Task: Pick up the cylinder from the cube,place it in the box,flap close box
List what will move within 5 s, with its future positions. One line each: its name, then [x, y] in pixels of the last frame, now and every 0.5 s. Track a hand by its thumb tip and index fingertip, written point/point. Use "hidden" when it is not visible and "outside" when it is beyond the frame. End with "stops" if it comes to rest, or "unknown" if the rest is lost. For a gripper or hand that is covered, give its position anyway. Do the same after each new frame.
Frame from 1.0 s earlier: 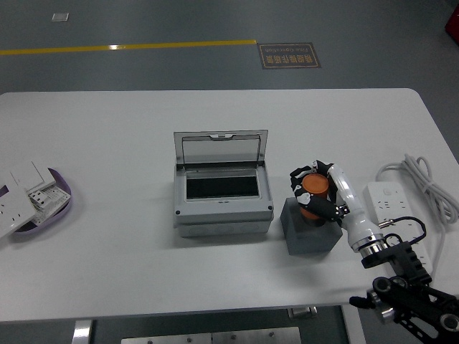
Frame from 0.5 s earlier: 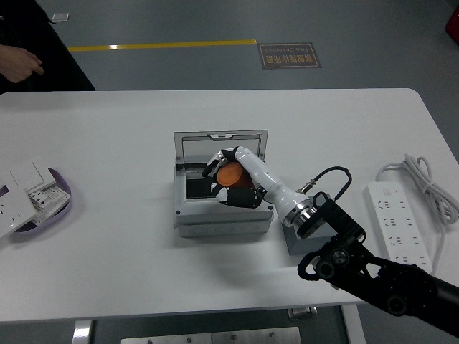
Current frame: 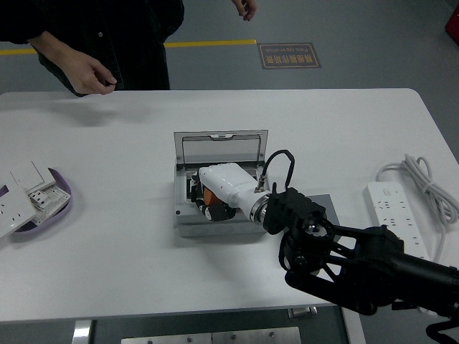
orange cylinder: [221, 193] [225, 186] [230, 187] stops
transparent box lid: [221, 148] [221, 148] [221, 148] [221, 148] [221, 148] [223, 155] [230, 184] stops
white and black robot hand: [198, 202]/[193, 192] [207, 197]/[196, 179] [198, 199]/[194, 179] [185, 184]/[187, 153] [189, 158]/[195, 121] [210, 166]/[217, 134] [216, 196]/[221, 164] [239, 172]/[246, 146] [317, 110]/[323, 97] [391, 77]/[392, 71] [408, 75]/[408, 70]
human hand on the left: [115, 82]/[113, 89] [166, 117]/[156, 152] [187, 129]/[169, 163] [196, 132]/[175, 167] [195, 132]/[175, 167] [196, 134]/[176, 167] [179, 125]/[158, 156] [82, 50]/[57, 75] outside outside outside
human hand on the right: [242, 14]/[248, 20] [235, 120]/[267, 138] [241, 129]/[267, 155] [243, 132]/[268, 162] [244, 131]/[268, 162] [245, 132]/[270, 163] [239, 132]/[264, 151] [193, 91]/[202, 101] outside outside outside

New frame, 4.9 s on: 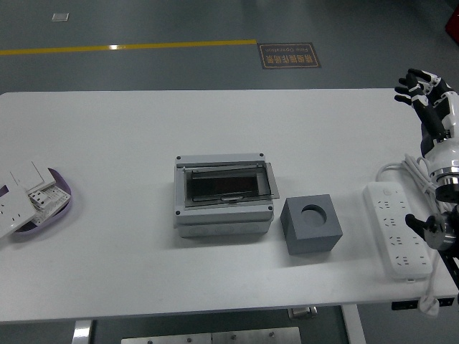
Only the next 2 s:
white and black robot hand: [409, 75]/[409, 70] [403, 72]/[407, 67] [403, 81]/[417, 67] [405, 85]/[418, 71] [407, 87]/[418, 73]

